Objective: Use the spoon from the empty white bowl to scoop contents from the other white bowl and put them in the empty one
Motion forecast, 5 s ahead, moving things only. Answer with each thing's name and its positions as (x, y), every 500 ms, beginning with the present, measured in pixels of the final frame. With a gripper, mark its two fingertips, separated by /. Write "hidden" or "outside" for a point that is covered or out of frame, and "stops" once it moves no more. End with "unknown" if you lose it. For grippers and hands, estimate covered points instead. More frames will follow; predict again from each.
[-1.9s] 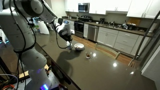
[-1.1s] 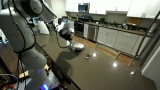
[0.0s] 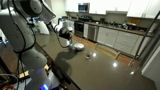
gripper: (69, 40)/(69, 40) (69, 40)/(69, 40) (70, 40)/(70, 40) (70, 40)/(70, 39) (71, 39)/(71, 39) (73, 39)/(73, 39) (75, 39)/(75, 39) (76, 41)/(76, 41) (77, 43)/(76, 42) (78, 45)/(78, 45) (78, 46)/(78, 45)

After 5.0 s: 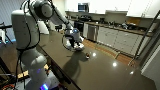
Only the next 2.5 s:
gripper: (78, 46)/(78, 45) (78, 46)/(78, 46) (78, 47)/(78, 46) (79, 49)/(78, 46) (79, 49)/(78, 44) (78, 46)/(76, 42)

